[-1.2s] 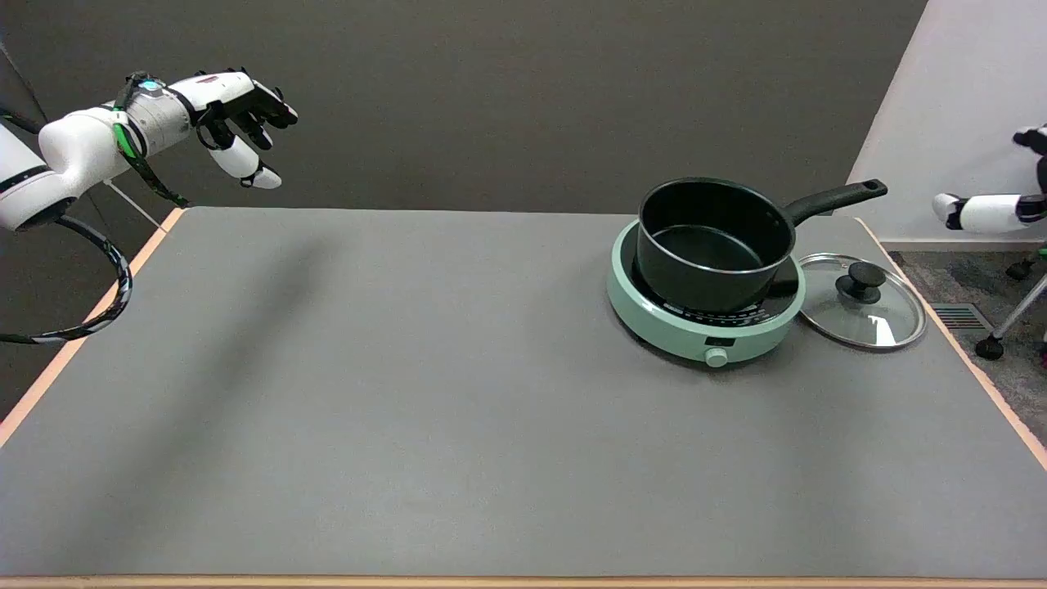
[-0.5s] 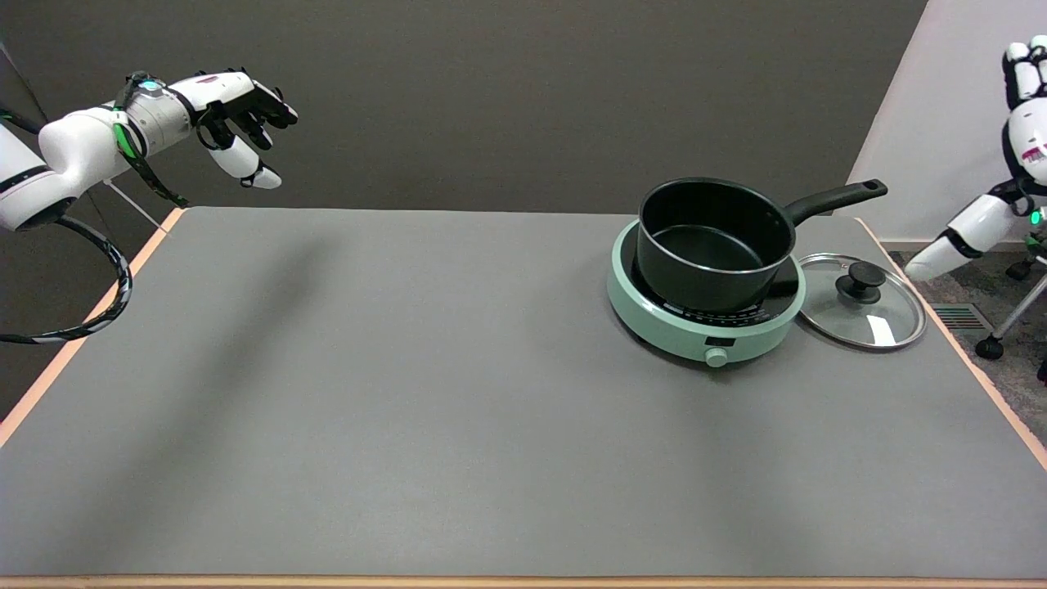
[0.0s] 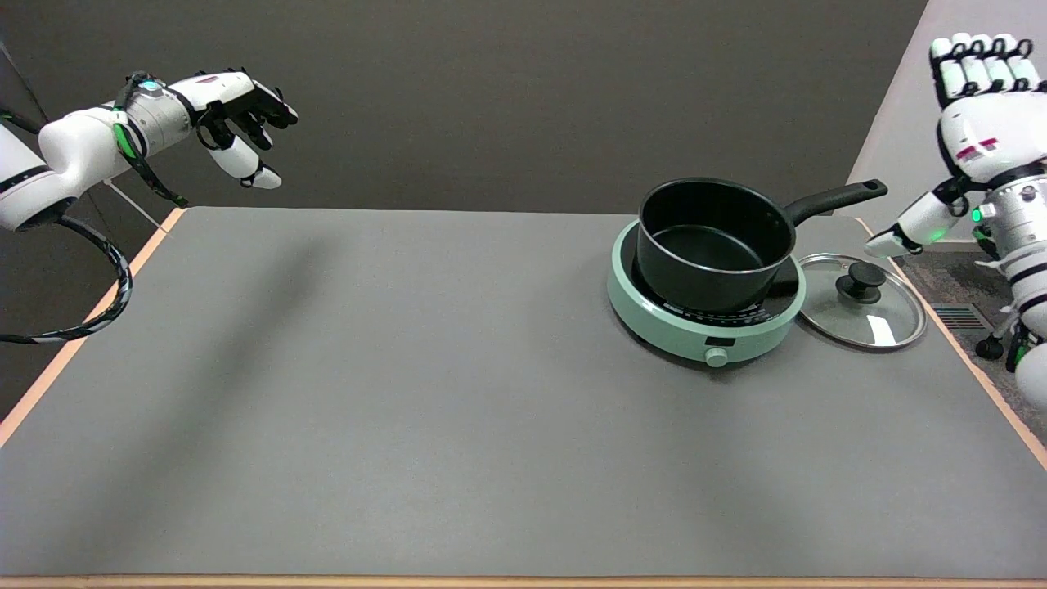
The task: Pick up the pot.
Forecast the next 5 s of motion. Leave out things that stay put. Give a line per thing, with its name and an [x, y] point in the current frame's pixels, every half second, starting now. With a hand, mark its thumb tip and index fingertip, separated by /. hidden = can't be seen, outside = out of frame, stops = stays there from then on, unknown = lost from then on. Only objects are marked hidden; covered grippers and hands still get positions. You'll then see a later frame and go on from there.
right robot hand: [869, 247]/[939, 44] [861, 249]/[922, 52] [853, 250]/[905, 59] [846, 252]/[888, 67] [852, 244]/[911, 59] [847, 239]/[908, 52] [831, 239]/[872, 54] [826, 244]/[851, 62] [837, 258]/[848, 81] [829, 266]/[833, 105] [814, 263]/[812, 118]

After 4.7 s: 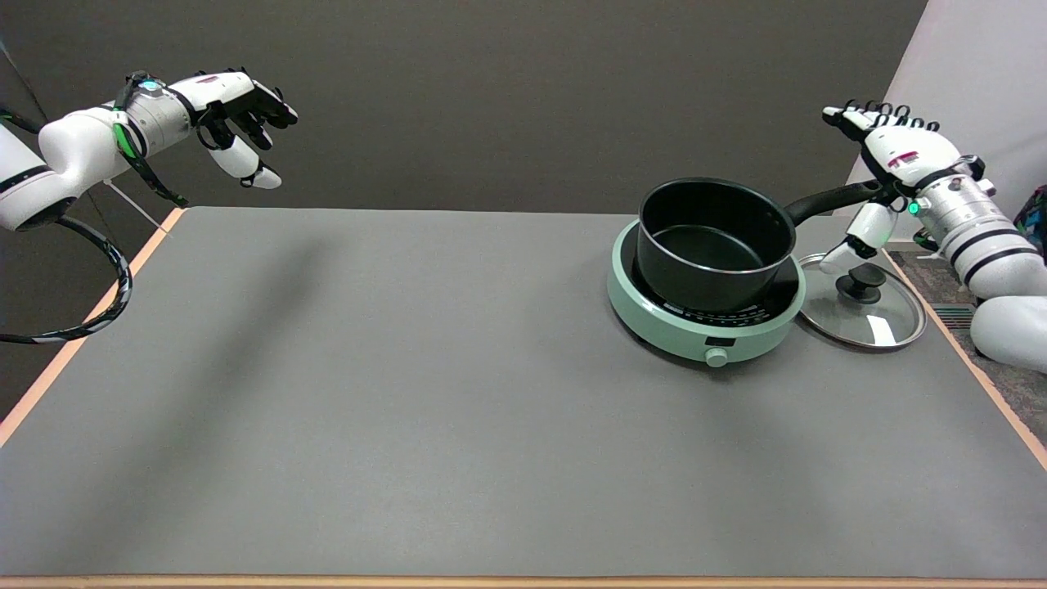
black saucepan: [721, 242] [721, 242] [721, 242] [721, 242] [721, 242] [721, 242] [720, 242] [719, 242] [716, 240] [710, 232] [702, 220]
right robot hand: [823, 265]/[826, 113] [808, 262]/[803, 121] [805, 266]/[789, 158] [806, 277]/[783, 176] [802, 265]/[793, 200] [797, 254]/[808, 206] [798, 256]/[810, 207] [797, 258]/[810, 209] [801, 245]/[810, 213] [801, 233]/[807, 211] [796, 224]/[802, 206]

